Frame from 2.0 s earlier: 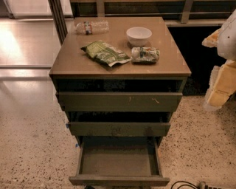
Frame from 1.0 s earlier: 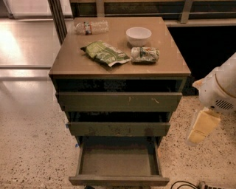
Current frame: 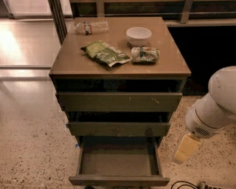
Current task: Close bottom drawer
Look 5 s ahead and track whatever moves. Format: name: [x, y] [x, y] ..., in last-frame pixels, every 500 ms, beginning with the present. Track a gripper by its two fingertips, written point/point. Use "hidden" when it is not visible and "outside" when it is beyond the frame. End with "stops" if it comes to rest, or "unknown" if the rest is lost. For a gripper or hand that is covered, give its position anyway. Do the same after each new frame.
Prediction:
robot gripper with yellow fingers: [177, 162]/[188, 110] [179, 165]/[190, 121] [178, 167]/[189, 126] [175, 167]/[186, 130] [170, 170]/[176, 138] [169, 172]/[176, 139] [161, 182]/[170, 150] [157, 179]/[164, 157] [157, 170]/[158, 168] [157, 169]/[158, 168] [156, 173]/[156, 172]

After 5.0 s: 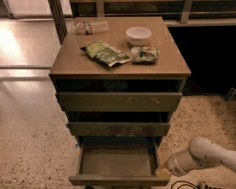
gray-green bottom drawer: [119, 161] [119, 161] [119, 161] [119, 161] [119, 161] [119, 161] [119, 161] [119, 157] [119, 153] [119, 152] [119, 148]
robot gripper with yellow fingers: [156, 173]/[156, 172] [152, 179]/[152, 178] [148, 186]/[149, 184] [145, 188]/[145, 187] [142, 188]/[143, 188] [135, 188]/[135, 188] [131, 188]/[132, 188] [130, 186]/[130, 185] [128, 183]/[129, 182] [128, 180]/[129, 178] [128, 174]/[129, 172]

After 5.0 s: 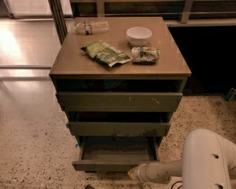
gray-green bottom drawer: [119, 148] [119, 148] [119, 146] [119, 143] [119, 142] [119, 139] [119, 137] [119, 132] stops
robot gripper with yellow fingers: [128, 174]/[129, 172] [128, 171]/[129, 169] [128, 168]/[128, 167] [128, 165]/[129, 164] [131, 162]/[131, 161] [132, 158]/[133, 157] [132, 157]/[133, 155] [135, 151]/[136, 150] [135, 151]/[136, 149] [135, 149]/[136, 147] [136, 147]/[137, 145]

